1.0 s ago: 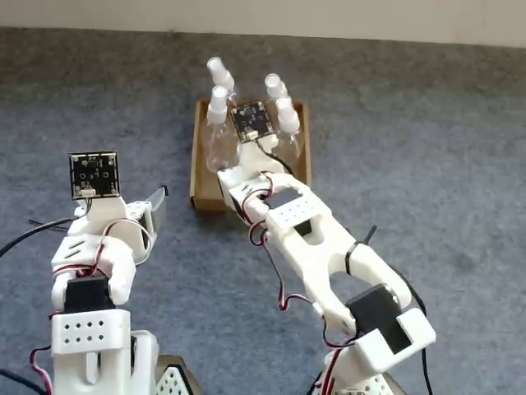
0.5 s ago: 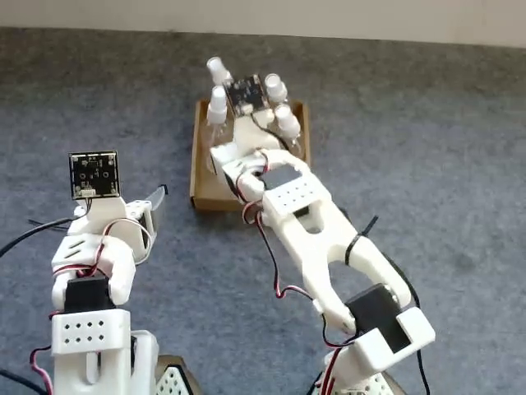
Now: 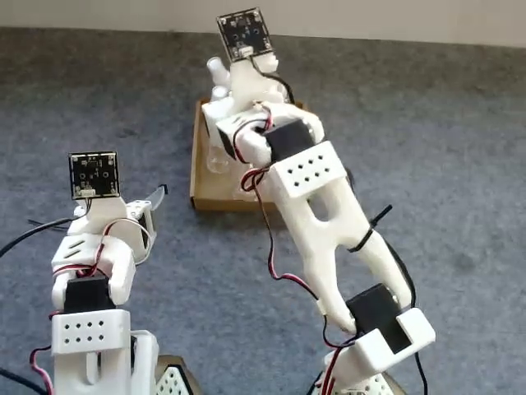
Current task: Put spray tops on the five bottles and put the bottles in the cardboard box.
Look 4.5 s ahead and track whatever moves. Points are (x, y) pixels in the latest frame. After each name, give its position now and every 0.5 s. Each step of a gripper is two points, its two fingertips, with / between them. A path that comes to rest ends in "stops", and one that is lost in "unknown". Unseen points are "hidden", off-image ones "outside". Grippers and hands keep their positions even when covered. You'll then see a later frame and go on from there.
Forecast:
left gripper: (105, 194)/(164, 188) (105, 194)/(164, 188) (102, 191)/(161, 180) (108, 216)/(163, 204) (123, 231)/(146, 227) (130, 242)/(139, 242) (131, 249)/(139, 250) stops
right gripper: (229, 105)/(263, 94) (247, 107)/(282, 97) (311, 189)/(346, 180) (314, 250)/(337, 244) (326, 258)/(340, 256) (330, 262)/(342, 260) stops

